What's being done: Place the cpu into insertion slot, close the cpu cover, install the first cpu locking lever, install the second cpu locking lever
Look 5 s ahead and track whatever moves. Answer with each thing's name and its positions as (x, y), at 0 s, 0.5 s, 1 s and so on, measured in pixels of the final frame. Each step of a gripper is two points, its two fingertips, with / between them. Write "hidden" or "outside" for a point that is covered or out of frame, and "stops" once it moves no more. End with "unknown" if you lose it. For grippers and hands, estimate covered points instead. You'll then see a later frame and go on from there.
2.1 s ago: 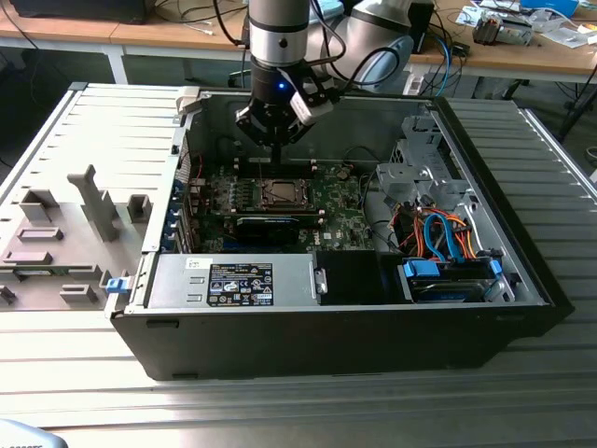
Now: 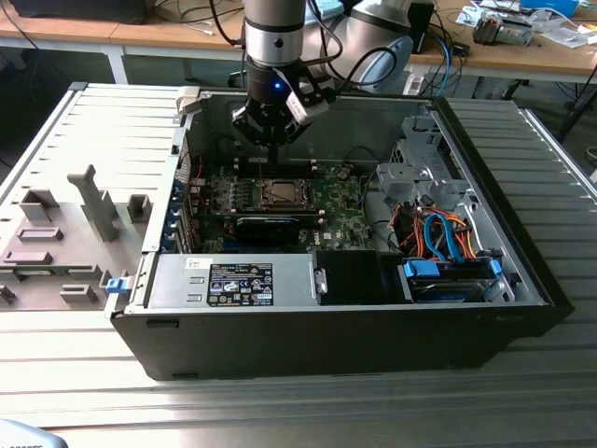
gripper: (273, 164)/(272, 164) (271, 164)/(271, 164) (271, 164)/(270, 164) (270, 163)/(270, 163) (268, 163)/(267, 163) (262, 163)/(262, 163) (257, 163)/(257, 163) (251, 162)/(251, 162) stops

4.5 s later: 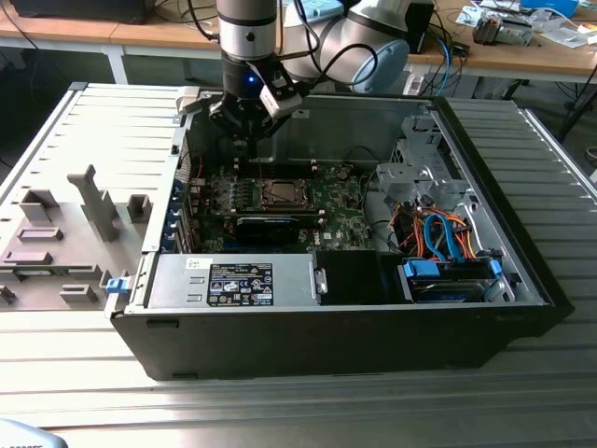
metal cpu locking lever: (260, 170) (261, 170) (261, 169) (262, 169) (263, 169) (267, 170) (271, 170) (275, 170) stops

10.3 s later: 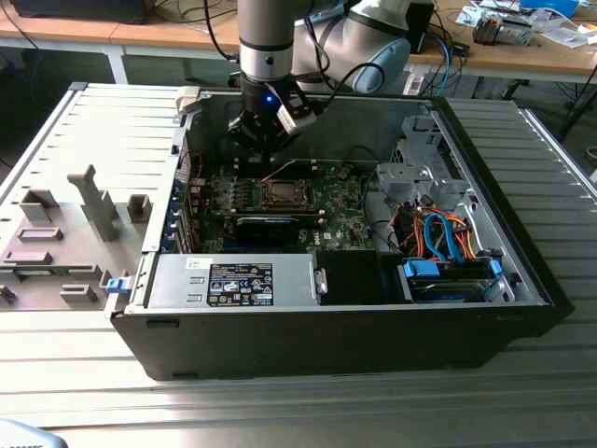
gripper: (266, 169)/(266, 169) (269, 170)/(268, 170) (270, 172)/(270, 172) (273, 174)/(273, 174) (276, 175)/(276, 175) (279, 177)/(279, 177) (281, 178)/(281, 178) (283, 179)/(283, 179) stops

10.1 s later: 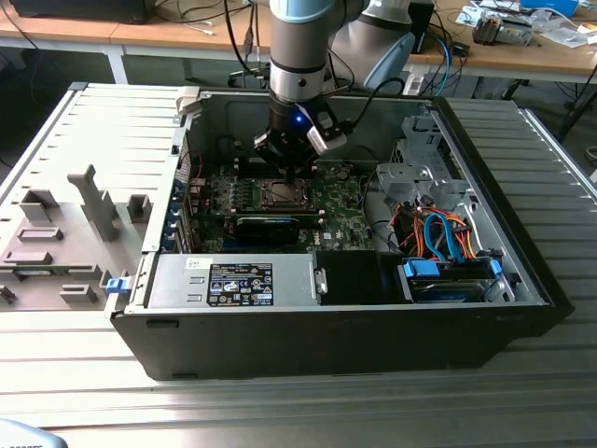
gripper: (290, 184)/(289, 184) (290, 188)/(289, 188) (290, 183)/(290, 183) (291, 178)/(290, 178) (291, 178)/(290, 178) (291, 178)/(290, 178) (291, 181)/(290, 181) (291, 185)/(291, 185) (292, 193)/(291, 193) (290, 199)/(290, 199) (283, 200)/(282, 200)

